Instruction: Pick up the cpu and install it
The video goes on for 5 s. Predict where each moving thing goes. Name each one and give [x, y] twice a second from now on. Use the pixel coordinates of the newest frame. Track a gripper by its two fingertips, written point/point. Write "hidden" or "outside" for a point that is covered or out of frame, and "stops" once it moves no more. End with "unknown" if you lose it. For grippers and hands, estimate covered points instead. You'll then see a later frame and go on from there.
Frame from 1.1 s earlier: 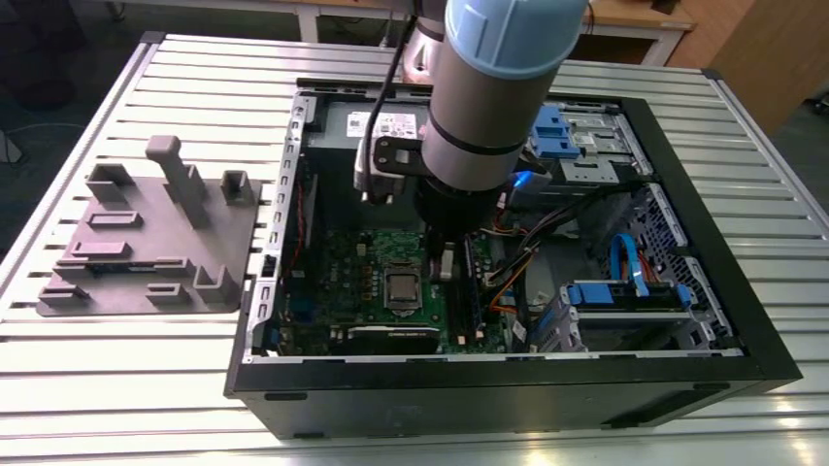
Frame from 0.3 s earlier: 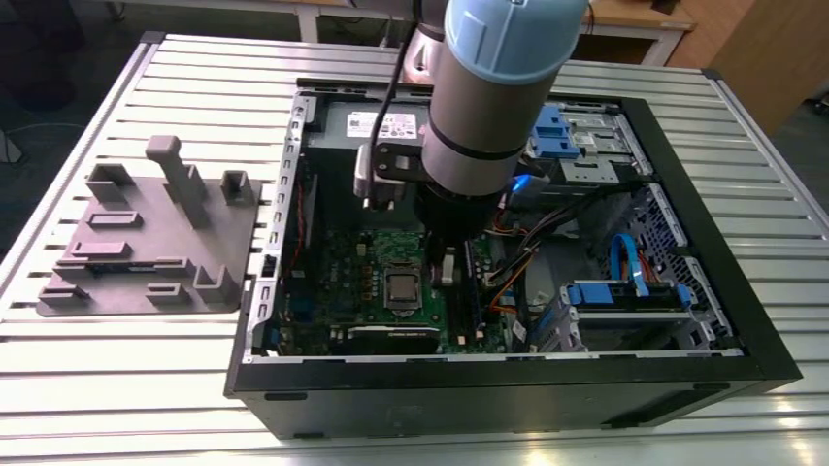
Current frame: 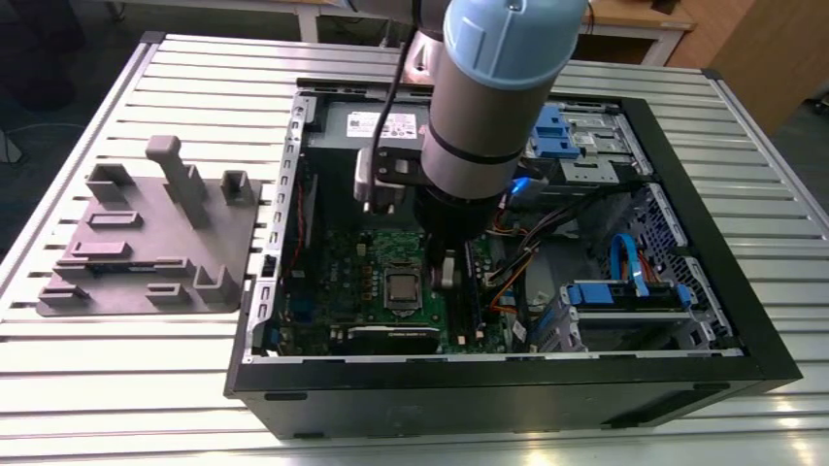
gripper: [433, 282]/[433, 283] [433, 285]/[433, 286] [433, 289]/[433, 289] [433, 291]/[433, 291] [433, 293]/[433, 293] [433, 296]/[433, 297] [432, 299]/[432, 300] stops

